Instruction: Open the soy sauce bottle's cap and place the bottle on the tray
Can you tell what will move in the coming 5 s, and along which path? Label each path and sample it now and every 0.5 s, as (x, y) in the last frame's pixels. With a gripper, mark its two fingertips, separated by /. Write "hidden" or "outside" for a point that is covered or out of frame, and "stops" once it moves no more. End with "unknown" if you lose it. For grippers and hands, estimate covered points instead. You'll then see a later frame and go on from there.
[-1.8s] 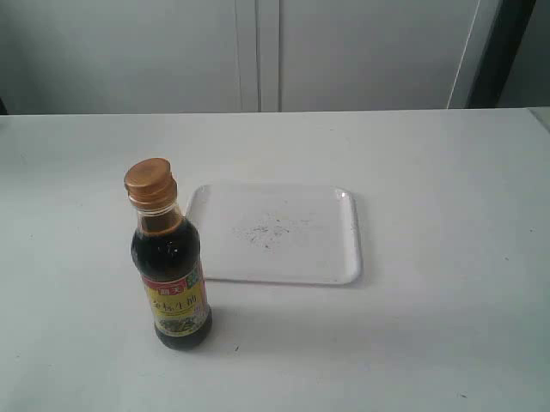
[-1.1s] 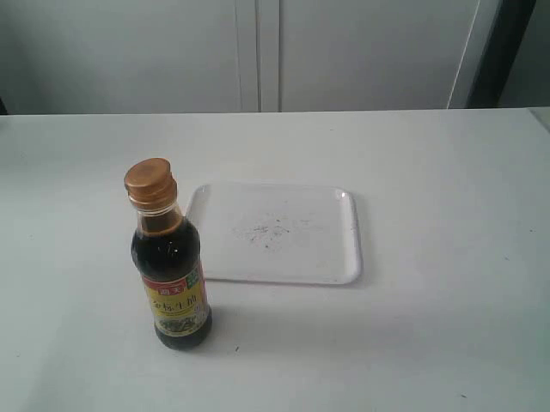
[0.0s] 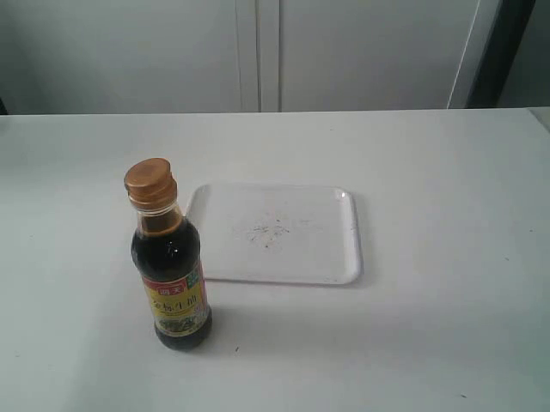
robot's left gripper: outside outside outside (97, 60)/(134, 73) (131, 44)/(187, 67) (152, 97)/(199, 133) (163, 135)/(204, 180) (176, 194)/(213, 243) (183, 221)/(219, 268) (187, 242)/(221, 292) (191, 254)/(215, 290)

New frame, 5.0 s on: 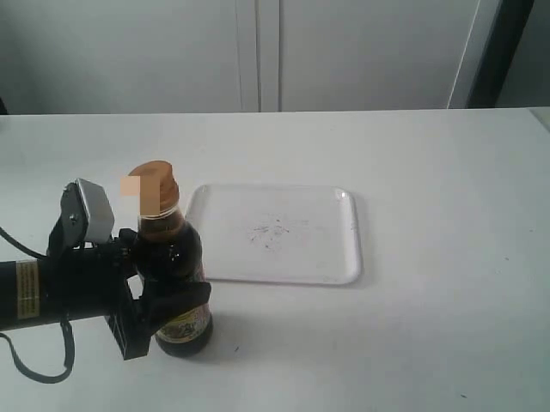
robot's right gripper: outside outside outside outside outside outside (448, 61)/(448, 61) (398, 124)/(398, 124) (342, 153)/(342, 153) (264, 173)/(264, 173) (216, 177)/(216, 177)

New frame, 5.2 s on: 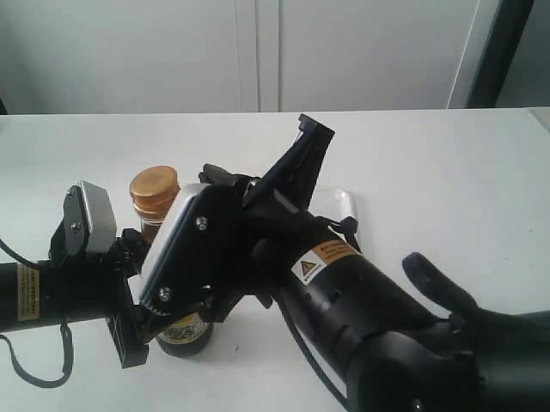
soy sauce bottle with orange flip cap: (173, 267) (173, 267) (173, 267) (173, 267) (172, 266) (171, 265) (171, 265) (171, 265) (170, 264) (166, 250) (155, 191)
robot's left gripper: (193, 254)/(215, 296) (193, 254)/(215, 296) (193, 253)/(214, 294) (192, 253)/(214, 294) (192, 252)/(214, 292) (191, 252)/(213, 292) (191, 252)/(213, 292) (191, 252)/(213, 292) (191, 252)/(213, 292) (184, 244)/(209, 282) (171, 173)/(204, 201)
robot's right gripper: (208, 172)/(208, 172) (193, 183)/(193, 183) (185, 171)/(185, 170) (175, 169)/(175, 169) (174, 165)/(174, 165) (121, 78)/(121, 78) (142, 75)/(142, 75) (261, 183)/(261, 183) (394, 171)/(394, 171) (420, 150)/(420, 150) (418, 146)/(419, 146)

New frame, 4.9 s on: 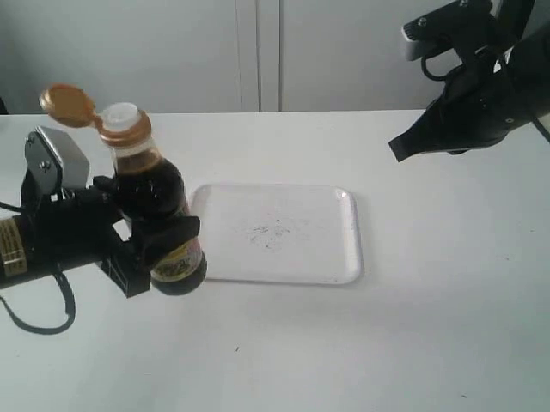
soy sauce bottle with orange flip cap: (155, 204) (155, 139) (182, 132) (247, 154) (254, 149) (257, 161) (268, 165) (274, 168) stops
robot's left gripper: (171, 193)/(203, 223) (173, 130)/(207, 154) (203, 127)/(237, 148) (256, 147)/(288, 169) (262, 144)/(294, 163) (262, 154)/(294, 172) (275, 159)/(307, 177) (280, 162)/(313, 180) (281, 165)/(313, 184) (273, 126)/(323, 154) (272, 75)/(327, 108)
robot's right gripper: (419, 144)/(419, 144) (417, 148)/(418, 148) (417, 148)/(417, 148) (417, 148)/(417, 148) (412, 160)/(412, 160) (412, 161)/(412, 161) (412, 161)/(412, 161) (412, 157)/(412, 157) (412, 157)/(412, 157) (410, 157)/(410, 157) (406, 170)/(406, 170)

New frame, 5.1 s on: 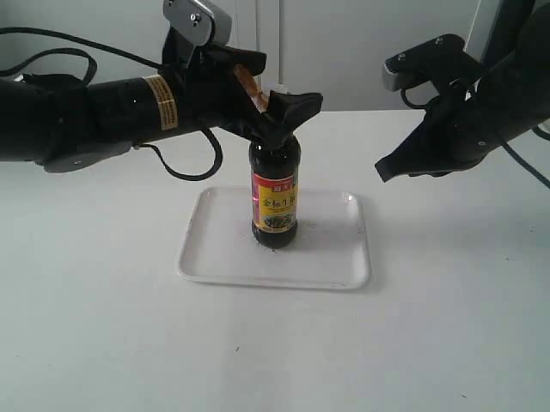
robot's left gripper: (270, 65)/(326, 98) (227, 33)/(292, 66) (151, 32)/(175, 41) (4, 116)/(8, 118) outside outside outside outside outside outside outside
robot's right gripper: (406, 170)/(406, 170) (409, 170)/(409, 170) (428, 170)/(428, 169) (492, 191)/(492, 191) (522, 209)/(522, 209) (521, 180)/(521, 180) (540, 162)/(540, 162) outside outside outside outside

